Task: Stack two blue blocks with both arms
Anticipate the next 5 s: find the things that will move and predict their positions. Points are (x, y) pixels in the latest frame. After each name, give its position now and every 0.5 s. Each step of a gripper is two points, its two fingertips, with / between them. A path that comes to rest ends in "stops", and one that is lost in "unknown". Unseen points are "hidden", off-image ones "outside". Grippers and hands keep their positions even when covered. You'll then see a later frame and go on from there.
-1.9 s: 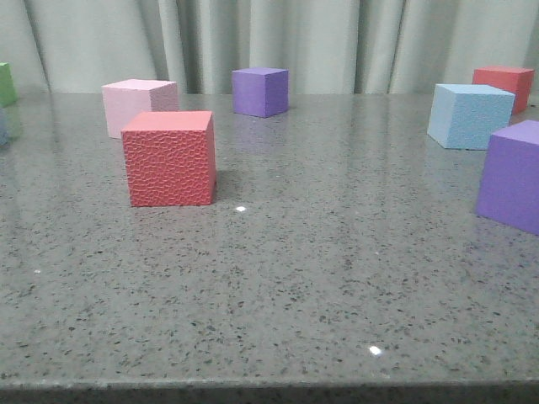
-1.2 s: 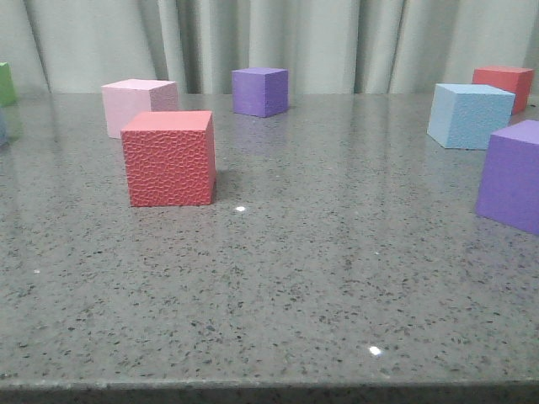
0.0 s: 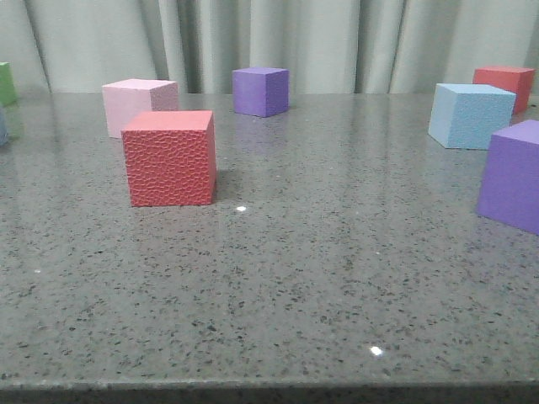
textured light blue block: (472, 116) (472, 116) (472, 116) (472, 116) (472, 116) (472, 116) (472, 116) (472, 116) (461, 110) (369, 77) (289, 53)
robot's right gripper: outside outside outside outside outside (474, 15)/(535, 26) (441, 69)/(496, 79) (437, 102)/(491, 110) (440, 102)/(485, 109) (360, 31)/(401, 42) (253, 40)/(296, 56)

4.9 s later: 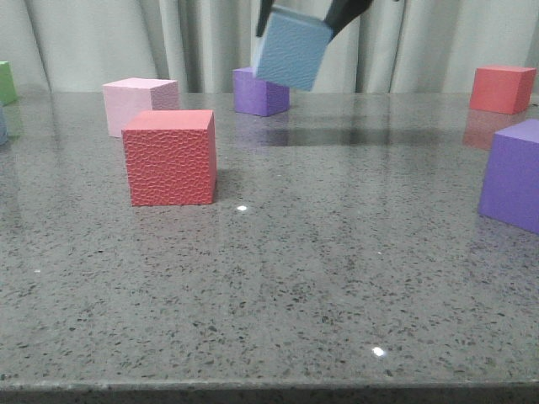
textured light blue block: (291, 49) (276, 76) (262, 103) (253, 119) stops
smooth light blue block: (2, 125) (2, 125) (2, 125) (2, 125) (2, 125) (2, 125) (1, 125) hidden (69, 2) (182, 22) (235, 36)
robot's left gripper: outside outside outside outside outside outside outside outside outside outside (211, 8)/outside
robot's right gripper: (264, 31)/(307, 47) (235, 81)/(280, 96) (230, 79)/(281, 97) outside/(285, 3) outside outside outside outside outside outside outside

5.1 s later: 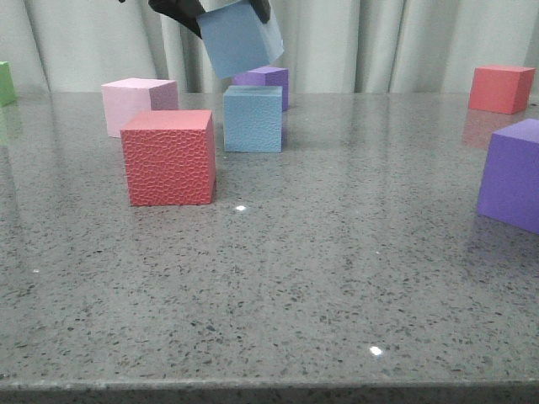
smooth light blue block: (241, 39) (239, 55) (243, 58) (248, 61) stops
robot's left gripper: (212, 7)/outside (211, 26)/(248, 8) (206, 20)/outside outside outside outside outside outside outside outside outside

